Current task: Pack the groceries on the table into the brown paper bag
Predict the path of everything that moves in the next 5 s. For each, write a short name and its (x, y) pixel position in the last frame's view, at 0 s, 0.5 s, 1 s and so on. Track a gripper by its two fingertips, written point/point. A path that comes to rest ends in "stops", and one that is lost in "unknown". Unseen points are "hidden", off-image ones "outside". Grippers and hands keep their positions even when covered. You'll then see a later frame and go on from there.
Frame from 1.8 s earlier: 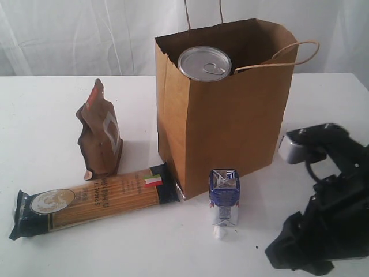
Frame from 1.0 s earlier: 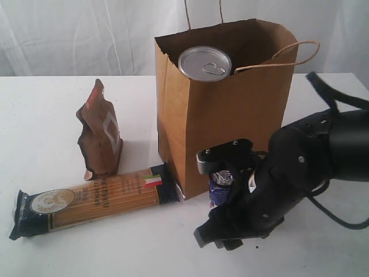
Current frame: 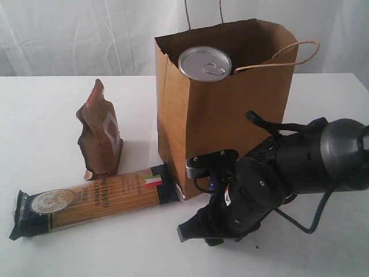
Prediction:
robot's right gripper: (205, 239)/(229, 230) (215, 237)/(221, 235) (223, 206)/(228, 204) (265, 190)/(271, 187) (342, 139)/(347, 137) outside (282, 5)/(286, 4) (251, 21)/(266, 16) (239, 19)/(275, 7) outside outside

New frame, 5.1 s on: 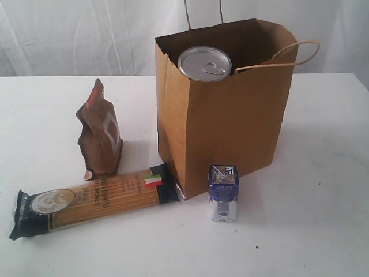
blue and white carton: (223, 193) (223, 193) (223, 193) (223, 193) (223, 193) (223, 193) (223, 194) (233, 194) (301, 175) (352, 78) (299, 3)
robot's right gripper: outside outside (283, 194)/(326, 179) (225, 195)/(272, 179) (205, 192)/(249, 172) (199, 191)/(242, 172) (198, 195)/(234, 178) (206, 194)/(233, 181) (277, 171)/(311, 152) (335, 57)/outside outside

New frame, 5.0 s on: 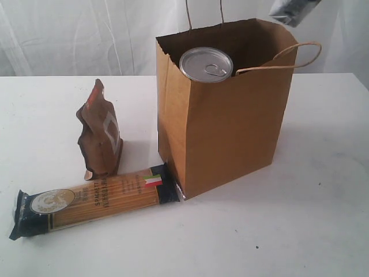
blue and white carton: (299, 3) (258, 29) hidden hidden hidden hidden hidden hidden hidden hidden hidden
can with silver pull-tab lid: (206, 66) (206, 66) (203, 62) (219, 70) stops
robot's right gripper: outside (240, 15)/(274, 9) (231, 30)/(267, 22) (239, 12)/(278, 5) outside outside (327, 34)/(364, 23) (259, 104)/(283, 86) (206, 155)/(227, 130) (120, 196)/(144, 163) (46, 124)/(95, 100)

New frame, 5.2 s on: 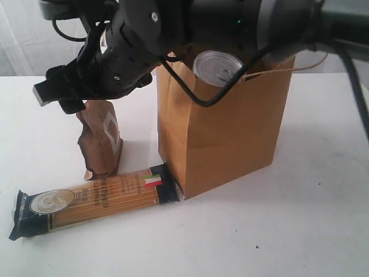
brown coffee pouch: (100, 134) (100, 134) (101, 136) (97, 98) (93, 61) (115, 15) hidden hidden (303, 3) (308, 6) (288, 9)
robot's right gripper: (62, 104)/(110, 87) (66, 106)/(111, 92) (76, 119)/(107, 107) (88, 91)/(89, 90) (74, 2)/(75, 2) outside outside outside outside outside outside

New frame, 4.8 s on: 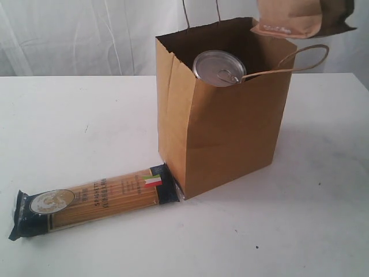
brown coffee pouch: (303, 6) (264, 14) (236, 46) (225, 61) (224, 81) (224, 89) (224, 89) (224, 89) hidden hidden hidden
can with silver pull-tab lid: (219, 70) (219, 70) (220, 70) (220, 70) (233, 73) (239, 74) stops
robot's right gripper: outside outside outside (234, 17)/(234, 17) (228, 23)/(248, 15) outside outside outside outside (125, 88)/(125, 69) (74, 149)/(72, 107)

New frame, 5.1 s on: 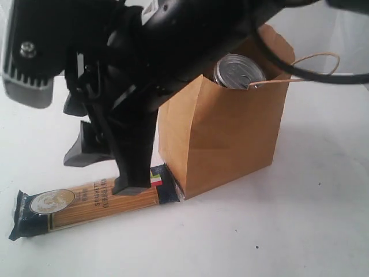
spaghetti packet: (95, 201) (95, 201) (95, 201) (99, 221) (103, 241) (118, 258) (187, 259) (242, 260) (285, 241) (328, 222) (349, 208)
robot's right gripper: (73, 163)/(71, 115) (71, 203)/(73, 153) (80, 225)/(82, 186) (104, 212)/(107, 178) (108, 232)/(115, 214) (132, 274)/(140, 258) outside/(203, 263) (256, 276)/(264, 267) (307, 249)/(317, 243) (350, 230)/(362, 228) (355, 213)/(366, 213)

